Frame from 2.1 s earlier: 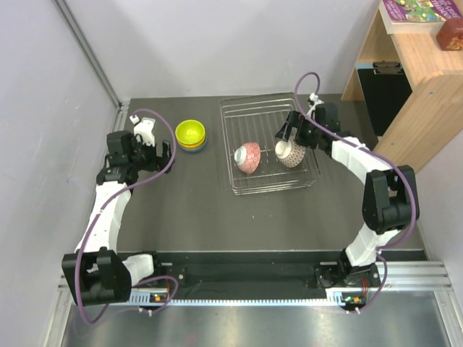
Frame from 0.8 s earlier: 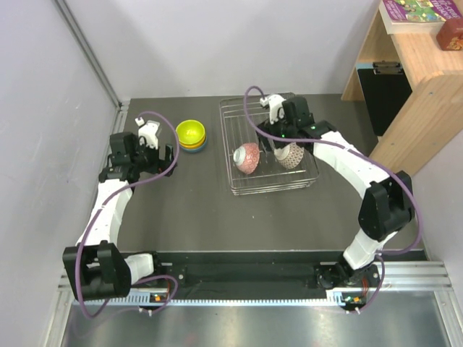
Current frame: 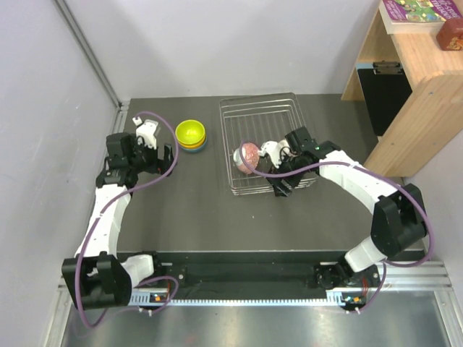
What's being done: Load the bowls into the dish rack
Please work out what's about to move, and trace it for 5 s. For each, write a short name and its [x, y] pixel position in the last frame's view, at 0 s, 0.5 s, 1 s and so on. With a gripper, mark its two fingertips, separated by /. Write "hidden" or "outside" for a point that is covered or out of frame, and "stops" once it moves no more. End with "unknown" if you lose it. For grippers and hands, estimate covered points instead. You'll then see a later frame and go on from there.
wire dish rack: [268, 144] [265, 153] [264, 160] stops
red patterned bowl: [247, 158] [243, 166] [241, 173] stops
brown and white patterned bowl: [289, 153] [286, 165] [285, 174] stops
lime green bowl: [190, 132] [190, 132] [190, 132] [190, 132] [190, 132] [191, 133] [192, 133] [193, 133] [196, 128] [199, 118] [233, 126]
robot's left gripper: [153, 155]/[176, 162] [152, 156]/[175, 163] [151, 156]/[174, 163] [156, 141]/[177, 145] [161, 128]/[181, 130] [177, 126]/[186, 128] [181, 128]/[181, 128] [181, 128]/[181, 128] [182, 124]/[182, 124] [187, 110]/[187, 110] [224, 115]/[224, 115]
robot's right gripper: [276, 195]/[283, 180] [268, 206]/[270, 199] [274, 222]/[274, 215] [268, 217]/[269, 194] [262, 208]/[262, 183] [264, 201]/[266, 177] [264, 188]/[269, 162] [265, 170]/[274, 146] [257, 145]/[270, 127] [245, 136]/[254, 130] [256, 119]/[258, 122]

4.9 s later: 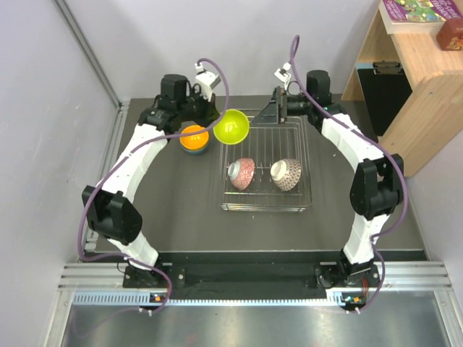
lime green bowl: [231, 127] [241, 127] [246, 130] [248, 132] [249, 133] [248, 134] [250, 134] [250, 135] [251, 135] [261, 126] [275, 113]
robot's left gripper: [219, 115]/[219, 115] [232, 114]/[232, 114] [237, 117]/[237, 117] [239, 118]/[239, 118] [239, 119]/[239, 119] [240, 119]/[240, 119] [241, 119]/[241, 119] [238, 115]/[246, 124] [235, 112]/[250, 127] [209, 103]/[229, 113] [175, 128]/[196, 133]
robot's right gripper: [251, 122]/[255, 123] [265, 113]/[261, 118] [263, 119]/[260, 124] [254, 128]/[252, 133] [255, 129]/[253, 133] [255, 132]/[254, 136] [252, 135]/[252, 139] [252, 135]/[251, 139] [253, 136]/[253, 139] [261, 125]/[264, 128] [276, 114]/[288, 114]

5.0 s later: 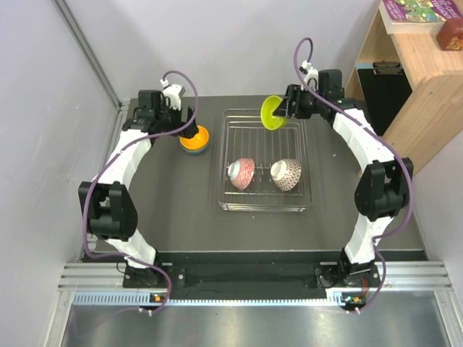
lime green bowl: [275, 113] [278, 121] [284, 127] [285, 132] [284, 136] [281, 138] [277, 139] [277, 139] [277, 139] [277, 138] [280, 136]
robot's left gripper: [177, 125]/[198, 130] [176, 140]/[196, 144] [174, 139]/[194, 143] [176, 141]/[196, 145] [177, 140]/[196, 143] [177, 140]/[197, 143] [175, 140]/[195, 143] [173, 145]/[193, 149] [171, 137]/[191, 141] [173, 140]/[187, 142] [178, 136]/[181, 137]
robot's right gripper: [273, 114]/[284, 114] [274, 122]/[288, 116] [282, 127]/[295, 119] [287, 130]/[298, 121] [281, 135]/[294, 122] [269, 142]/[285, 125] [263, 138]/[279, 121] [273, 129]/[290, 113] [280, 127]/[297, 111] [282, 127]/[299, 111] [289, 125]/[306, 110]

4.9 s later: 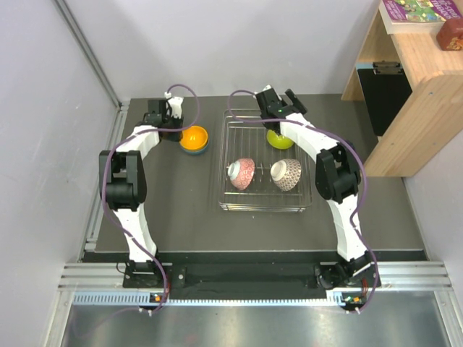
orange bowl: [193, 138] [193, 140] [194, 140] [198, 138] [205, 130] [217, 125] [244, 132] [246, 133] stops
robot's left gripper: [178, 136]/[182, 137] [182, 136]/[182, 136] [182, 136]/[182, 136] [185, 134]/[185, 134] [183, 119]/[183, 119] [207, 117]/[207, 117] [233, 119]/[233, 119] [235, 121]/[235, 121] [239, 122]/[239, 122] stops
robot's right gripper: [289, 125]/[306, 110] [290, 125]/[307, 110] [286, 124]/[304, 108] [279, 117]/[301, 104] [260, 127]/[281, 115] [251, 122]/[265, 122] [249, 124]/[257, 127] [248, 131]/[252, 137] [246, 132]/[248, 136] [249, 137]/[246, 142] [250, 137]/[246, 143]

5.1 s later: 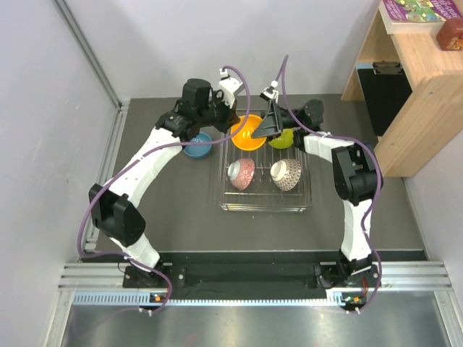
orange bowl: [248, 132] [250, 132] [250, 132] [253, 129] [261, 119] [264, 114] [261, 129] [257, 132] hidden hidden hidden
robot's left gripper: [239, 119]/[239, 119] [240, 119]/[240, 119] [238, 116]/[245, 123] [219, 107]/[239, 120] [179, 126]/[200, 131] [172, 144]/[192, 148] [166, 149]/[186, 151] stops
robot's right gripper: [251, 136]/[246, 142] [251, 135]/[248, 139] [251, 135]/[249, 139] [254, 132]/[253, 137] [264, 114]/[269, 118] [262, 115]/[275, 111] [258, 136]/[270, 126] [257, 138]/[266, 125] [250, 134]/[257, 121] [245, 134]/[250, 120] [243, 136]/[250, 117]

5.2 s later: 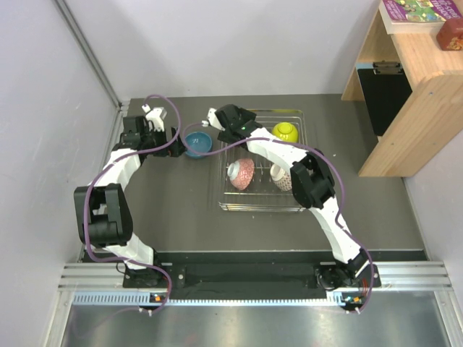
blue bowl: [197, 145] [197, 145] [197, 145] [197, 145] [197, 145] [197, 147] [198, 149] [210, 147] [228, 145] [233, 149] [236, 150]
robot's left gripper: [167, 148]/[186, 149] [167, 148]/[186, 149] [167, 148]/[186, 149] [167, 148]/[186, 149] [168, 146]/[187, 146] [174, 142]/[190, 143] [191, 149]/[192, 149] [187, 136]/[188, 137] [225, 136]/[225, 136] [226, 132]/[227, 133] [229, 136]/[230, 136]
robot's right gripper: [243, 136]/[250, 117] [242, 145]/[249, 122] [244, 153]/[250, 130] [246, 143]/[253, 122] [245, 140]/[254, 119] [245, 120]/[261, 97] [247, 135]/[263, 113] [247, 121]/[264, 109] [238, 140]/[244, 135] [238, 145]/[239, 145] [239, 146]/[238, 147]

